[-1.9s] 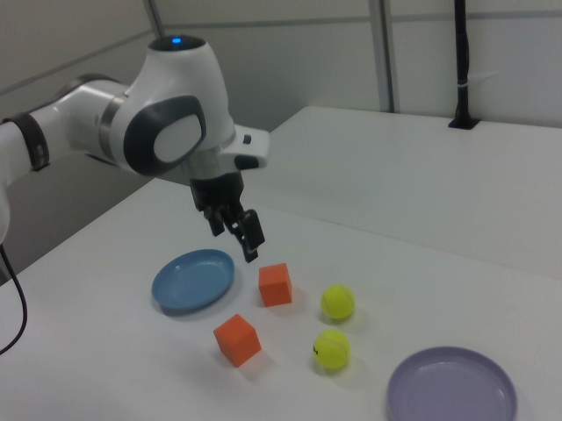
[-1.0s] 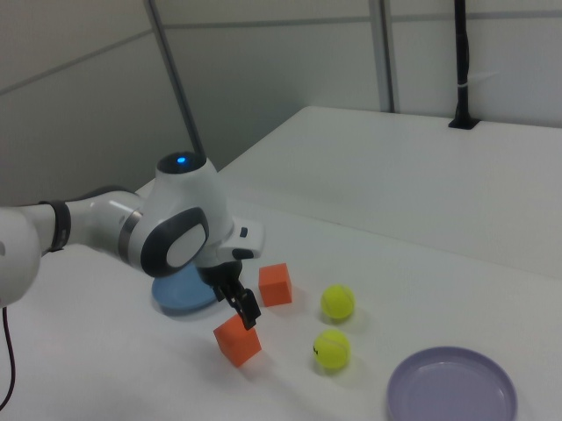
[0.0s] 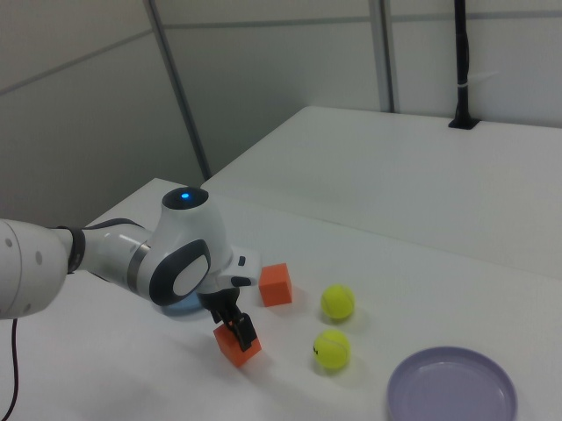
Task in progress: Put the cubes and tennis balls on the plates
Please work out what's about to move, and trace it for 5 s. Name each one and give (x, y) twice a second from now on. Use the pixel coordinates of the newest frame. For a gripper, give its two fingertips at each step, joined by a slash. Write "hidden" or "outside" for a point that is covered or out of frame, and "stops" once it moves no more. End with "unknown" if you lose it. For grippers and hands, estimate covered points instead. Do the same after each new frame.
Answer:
orange cube: (237, 342) (233, 317) (228, 292) (220, 278) (208, 280) (196, 282) (189, 283) stops
gripper: (246, 348)/(221, 322) (252, 356)/(227, 331) (244, 329)/(226, 312) (218, 268)/(200, 253) (201, 269)/(184, 258) (195, 281)/(179, 270) (198, 285)/(176, 268) (230, 259)/(211, 238) (270, 265)/(253, 241) (286, 260)/(254, 250) (285, 271)/(247, 270)

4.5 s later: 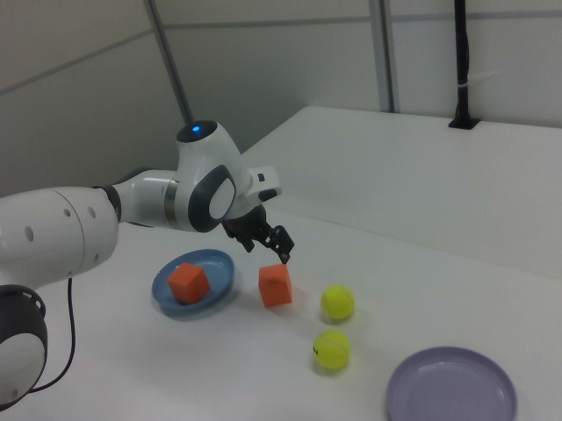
orange cube: (275, 285) (275, 286) (275, 287) (272, 285) (269, 284) (236, 257) (202, 234) (194, 246) (187, 259) (181, 268) (181, 269)
gripper: (286, 260)/(254, 250) (285, 271)/(247, 270) (286, 290)/(247, 289) (295, 278)/(257, 277) (287, 293)/(258, 292) (280, 259)/(255, 257) (205, 247)/(181, 244) (194, 267)/(172, 265) (197, 276)/(174, 273) (185, 244)/(153, 238) (234, 225)/(204, 214)

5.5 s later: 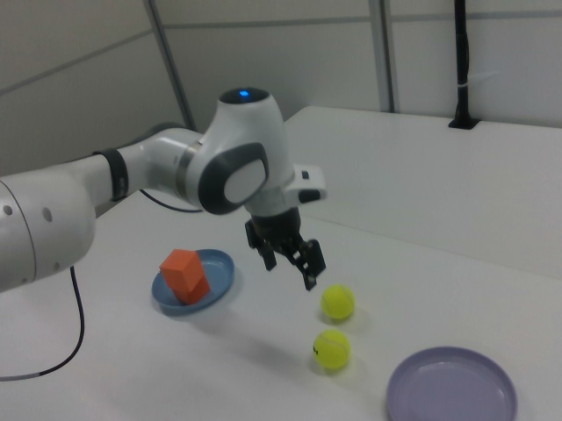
yellow tennis ball: (331, 349) (332, 350) (332, 350) (343, 347) (368, 338) (399, 354) (420, 367) (426, 373) (421, 376) (414, 379) (408, 382)
gripper: (312, 289)/(275, 271) (333, 340)/(294, 320) (351, 352)/(313, 332) (353, 372)/(321, 354) (375, 356)/(349, 339) (424, 377)/(397, 354) (439, 375)/(404, 347) (416, 335)/(378, 306) (353, 300)/(320, 275) (347, 306)/(316, 284) (345, 307)/(324, 292)

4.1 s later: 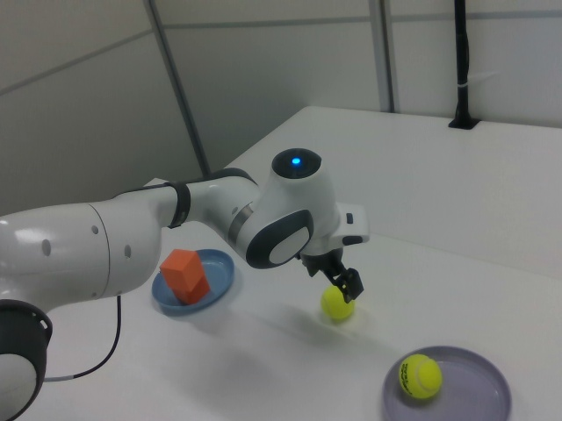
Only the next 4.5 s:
yellow tennis ball: (420, 376) (414, 379) (407, 382) (405, 383) stops
yellow tennis ball: (337, 302) (342, 300) (346, 298) (376, 313) (426, 339) (455, 367) (468, 395) (474, 414) (465, 417) (456, 419)
gripper: (349, 300)/(316, 276) (346, 306)/(317, 286) (347, 308)/(325, 293) (395, 296)/(372, 278) (455, 358)/(431, 333) (446, 366)/(416, 334) (351, 274)/(312, 244) (285, 253)/(248, 231) (280, 252)/(244, 231) (279, 251)/(243, 229)

